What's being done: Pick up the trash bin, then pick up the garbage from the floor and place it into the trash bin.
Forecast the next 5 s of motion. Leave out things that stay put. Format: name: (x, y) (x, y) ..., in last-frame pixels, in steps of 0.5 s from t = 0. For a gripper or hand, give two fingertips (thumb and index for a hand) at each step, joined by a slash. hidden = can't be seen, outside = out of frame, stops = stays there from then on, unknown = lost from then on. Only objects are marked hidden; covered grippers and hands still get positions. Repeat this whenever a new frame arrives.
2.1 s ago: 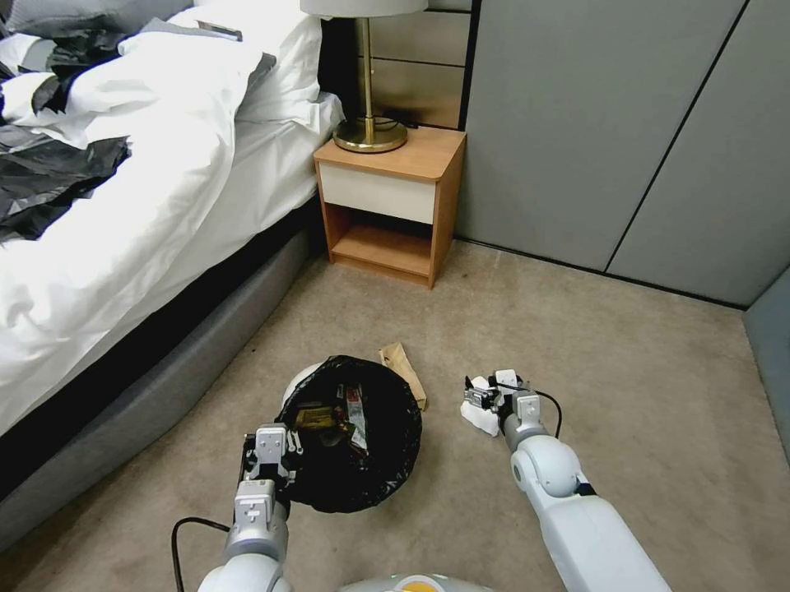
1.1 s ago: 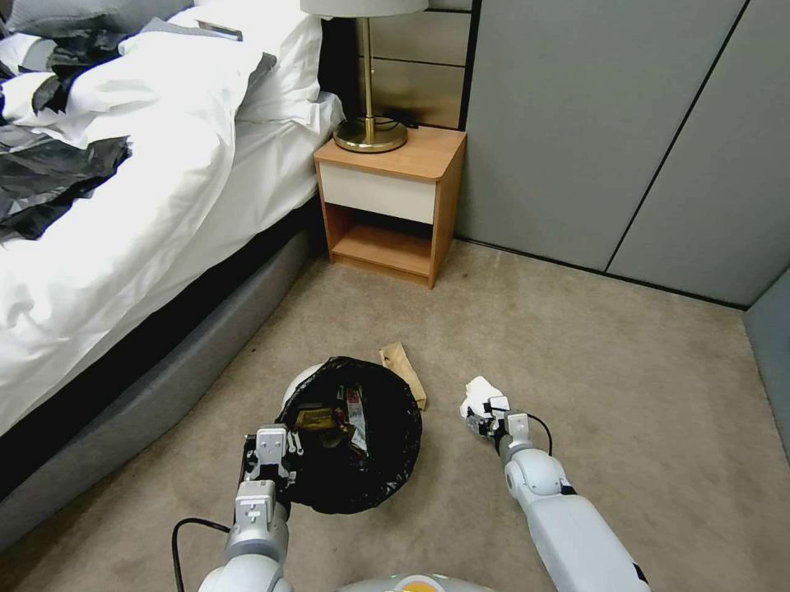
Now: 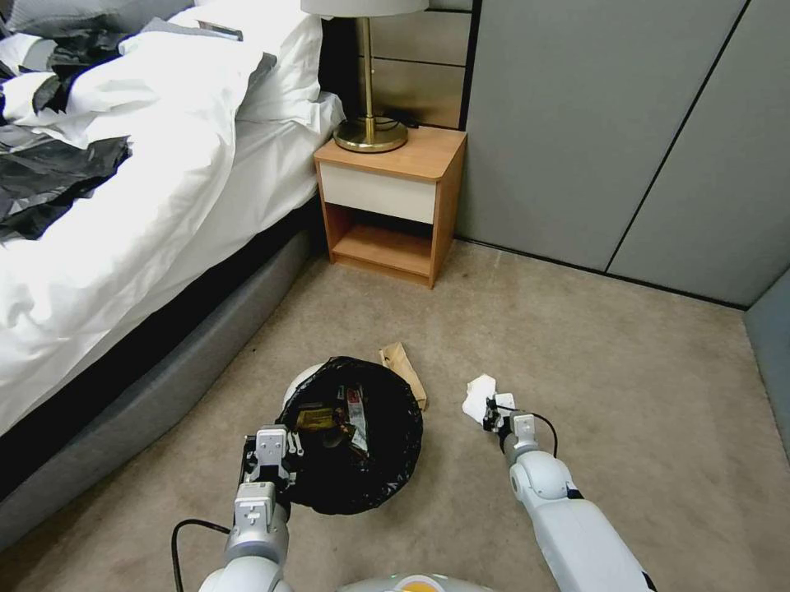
crumpled white tissue: (481, 401) (418, 317) (337, 437) (353, 437) (359, 458) stops
brown paper bag: (402, 377) (402, 377) (402, 377) (402, 377) (402, 377) (402, 377) (404, 377) (407, 377) (411, 377) (432, 379) (463, 382)
robot's right gripper: (487, 392)/(487, 392) (421, 318)/(421, 318) (342, 434)/(342, 435) (359, 429)/(356, 433) (372, 405)/(346, 437) (394, 349)/(347, 394) (509, 309)/(443, 326) (521, 357)/(460, 366) (526, 360)/(465, 370) (525, 359)/(464, 370) (525, 340)/(465, 351)

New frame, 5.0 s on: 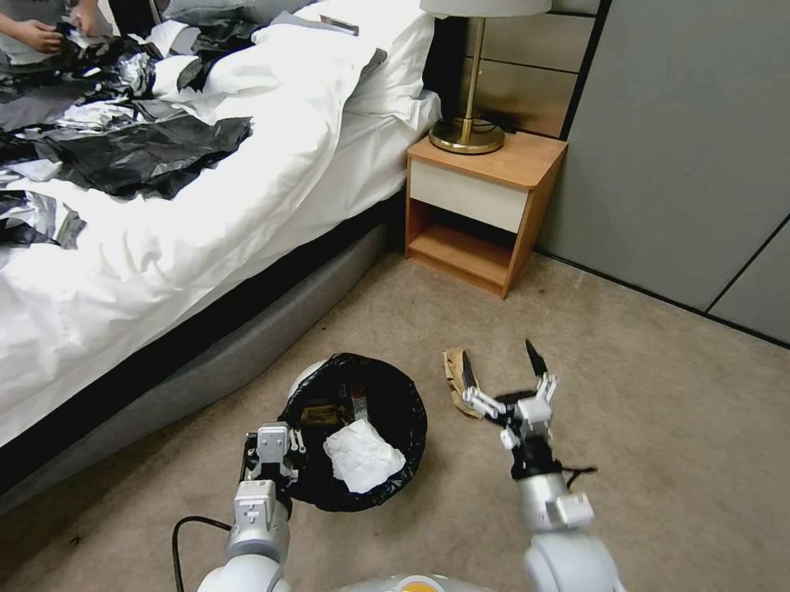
brown paper bag: (463, 382) (464, 382) (464, 382) (464, 382) (464, 382) (461, 382) (462, 379) (429, 356) (387, 327) (362, 330) (362, 379)
human hand on the right: (73, 21)/(84, 35) (110, 25)/(118, 36) (101, 28)/(111, 37) (101, 26)/(110, 36) (96, 25)/(105, 35) (95, 26)/(104, 36) (91, 22)/(99, 33) (93, 23)/(101, 34) (98, 27)/(106, 37) stops
robot's right gripper: (525, 340)/(465, 351) (496, 283)/(446, 294) (483, 317)/(443, 325) (488, 344)/(452, 353) (483, 373)/(448, 383) (472, 382)/(444, 391) (468, 380)/(458, 383) (469, 374)/(469, 374) (434, 307)/(433, 307) (340, 404)/(339, 404) (358, 442)/(358, 443)

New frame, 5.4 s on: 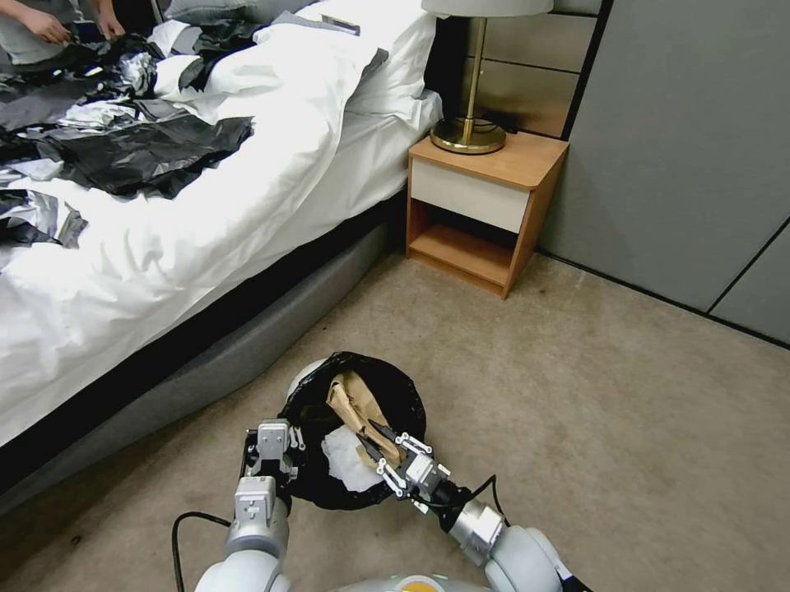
brown paper bag: (363, 419) (347, 430) (349, 429) (349, 428) (348, 427) (348, 427) (346, 428) (344, 430) (341, 433) (338, 433) (330, 440)
white bottle with green label: hidden hidden hidden hidden hidden hidden hidden hidden (448, 410) (496, 421) (518, 427)
human hand on the left: (67, 31)/(69, 39) (67, 30)/(69, 38) (70, 32)/(73, 39) outside outside outside outside (212, 24)/(206, 32) (296, 33)/(293, 41) outside (480, 43)/(475, 52)
human hand on the right: (102, 31)/(111, 39) (101, 31)/(110, 39) (100, 30)/(109, 39) (102, 22)/(110, 31) (104, 15)/(111, 23) (105, 9)/(112, 16) outside outside outside outside outside
robot's right gripper: (370, 424)/(360, 437) (385, 409)/(352, 449) (401, 341)/(346, 391) (499, 329)/(440, 349) (513, 343)/(457, 356) (514, 340)/(458, 352) (514, 337)/(457, 350) (515, 337)/(458, 349) (514, 336)/(458, 349) (518, 334)/(461, 346) (527, 328)/(480, 354)

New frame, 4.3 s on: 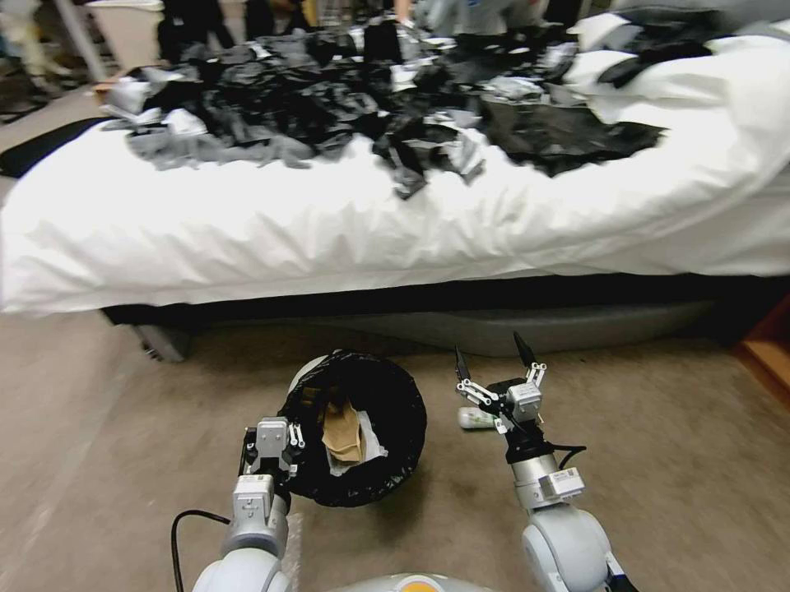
crumpled white tissue: (353, 443) (352, 447) (352, 451) (350, 453) (348, 454) (347, 456) (346, 459) (347, 459) (349, 458) (354, 457) (358, 456)
brown paper bag: (341, 430) (333, 438) (329, 443) (326, 444) (325, 444) (324, 447) (322, 450) (324, 449) (327, 448) (331, 448) (335, 447)
white bottle with green label: (488, 418) (510, 424) (518, 427) (518, 427) (518, 427) (518, 425) (517, 422) (509, 408) (500, 392) (430, 369) (391, 400)
human hand on the left: outside (480, 43)/(475, 52) outside outside outside outside outside outside (484, 33)/(478, 42) (525, 23)/(514, 34) (583, 14)/(575, 31)
human hand on the right: outside outside outside outside outside outside outside outside (518, 10)/(509, 18) (586, 16)/(598, 24) outside
robot's right gripper: (514, 335)/(457, 348) (534, 325)/(479, 340) (515, 353)/(488, 393) (509, 379)/(490, 415) (506, 388)/(486, 423) (516, 401)/(495, 433) (520, 406)/(498, 430) (505, 409)/(495, 419) (497, 384)/(489, 390) (422, 333)/(411, 343) (362, 410)/(353, 424)

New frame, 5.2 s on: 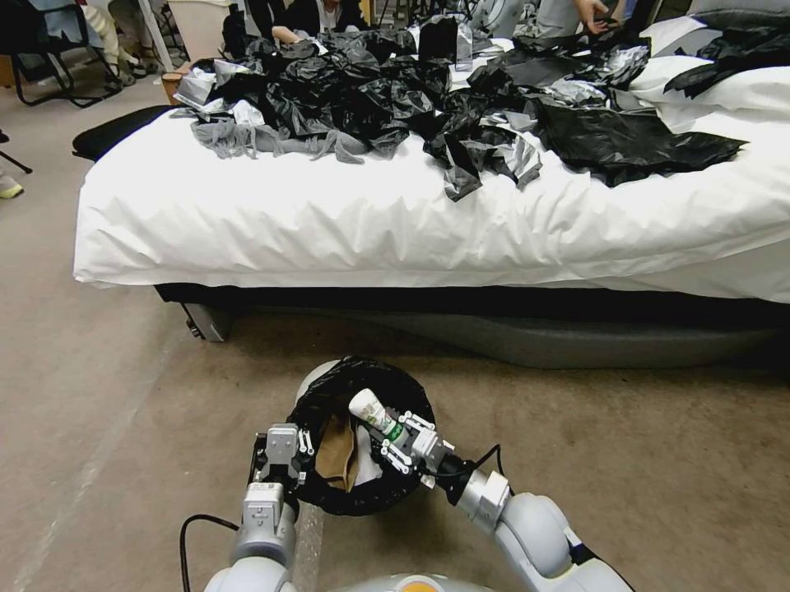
trash bin with black liner: (362, 434) (363, 442) (363, 438) (359, 434) (357, 431) (354, 428) (351, 423) (351, 424) (349, 423) (350, 425) (354, 430)
crumpled white tissue: (359, 455) (359, 461) (358, 458) (353, 454) (352, 451) (351, 448) (348, 444) (348, 444) (347, 444) (347, 445) (352, 450)
brown paper bag: (336, 446) (337, 453) (336, 450) (330, 445) (329, 441) (327, 437) (325, 432) (325, 432) (325, 429) (325, 431) (330, 438)
white bottle with green label: (380, 418) (385, 419) (385, 422) (381, 416) (380, 412) (378, 408) (374, 403) (374, 405) (373, 404) (373, 405) (380, 411)
human hand on the left: (607, 11)/(601, 31) (596, 20)/(585, 32) (585, 25)/(576, 37) (578, 26)/(568, 38) (626, 16)/(617, 33) (704, 26)/(685, 42) outside outside outside outside outside
human hand on the right: outside (615, 20)/(618, 27) (610, 20)/(616, 28) (612, 18)/(619, 25) (651, 11)/(657, 20) (723, 16)/(731, 26) outside outside outside outside outside
robot's left gripper: (298, 407)/(298, 407) (301, 412)/(301, 412) (299, 411)/(299, 411) (293, 407)/(294, 407) (292, 405)/(292, 405) (290, 401)/(290, 401) stops
robot's right gripper: (372, 407)/(362, 421) (390, 384)/(360, 421) (414, 332)/(365, 375) (499, 346)/(437, 368) (517, 346)/(456, 365) (530, 335)/(468, 352) (554, 316)/(489, 331) (558, 310)/(494, 324) (540, 328)/(478, 343) stops

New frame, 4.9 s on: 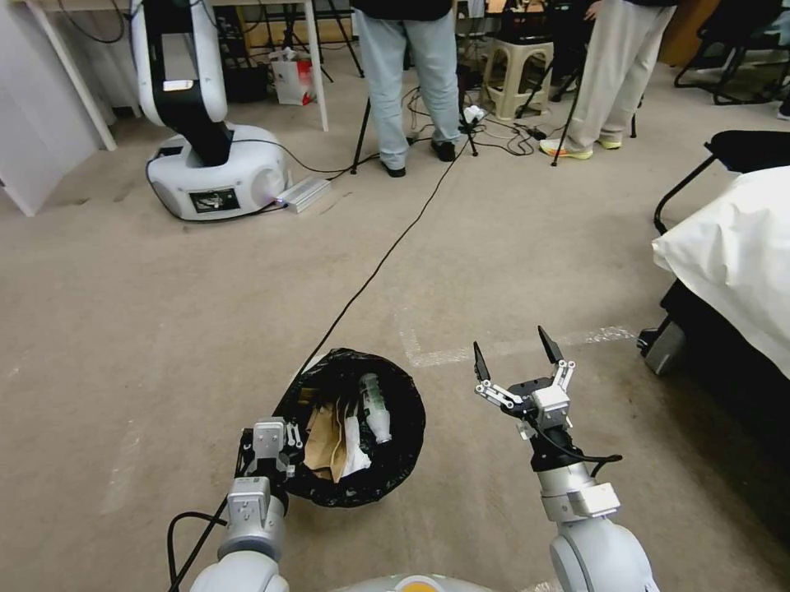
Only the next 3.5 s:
trash bin with black liner: (351, 427) (368, 442) (386, 458) (388, 451) (388, 431) (387, 419) stops
crumpled white tissue: (348, 446) (368, 466) (389, 486) (392, 480) (389, 454) (389, 440) stops
brown paper bag: (326, 434) (347, 453) (369, 471) (373, 468) (371, 445) (372, 430) stops
white bottle with green label: (375, 407) (397, 427) (418, 448) (421, 444) (417, 426) (413, 414) stops
robot's left gripper: (286, 401)/(287, 401) (287, 399)/(287, 399) (307, 427)/(308, 427) (329, 436)/(329, 436) (323, 419)/(335, 418) (310, 406)/(348, 398) (285, 383)/(341, 382) (283, 395)/(343, 403)
robot's right gripper: (538, 330)/(476, 345) (542, 326)/(479, 342) (542, 334)/(479, 350) (536, 348)/(473, 366) (514, 357)/(454, 379) (497, 365)/(439, 390) (518, 356)/(456, 370) (526, 355)/(463, 365)

